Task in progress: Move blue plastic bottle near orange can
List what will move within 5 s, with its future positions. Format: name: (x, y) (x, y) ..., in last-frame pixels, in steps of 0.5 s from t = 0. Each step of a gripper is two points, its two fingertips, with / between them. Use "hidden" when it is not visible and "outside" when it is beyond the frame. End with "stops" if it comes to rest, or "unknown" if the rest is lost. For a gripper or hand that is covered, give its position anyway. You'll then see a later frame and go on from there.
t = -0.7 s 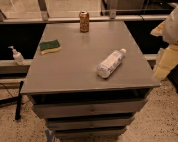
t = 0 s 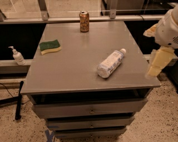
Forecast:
clear plastic bottle with blue-white label: (111, 64) (111, 64) (111, 64) (111, 64) (111, 64) (108, 62) (111, 57) (114, 53) (113, 51) (113, 46) (111, 39)
robot gripper: (144, 34)/(148, 77) (132, 37)/(140, 76) (120, 40)/(132, 75) (113, 44)/(123, 75) (105, 48)/(115, 74) (106, 53)/(111, 69) (109, 50)/(114, 64) (112, 46)/(117, 60) (111, 45)/(116, 58) (111, 40)/(115, 53) (110, 32)/(113, 45)

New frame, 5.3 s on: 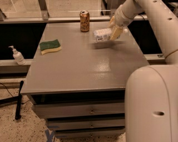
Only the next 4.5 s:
clear plastic bottle with blue-white label: (108, 34) (106, 25) (105, 23) (104, 26) (103, 27) (102, 27) stops
robot gripper: (108, 28)/(111, 40) (106, 20)/(108, 31) (104, 18)/(106, 29) (103, 20)/(104, 31) (102, 21)/(103, 32) (101, 18)/(103, 34) (101, 14)/(103, 35) (102, 11)/(103, 37) (104, 8)/(105, 39) (110, 6)/(108, 37)

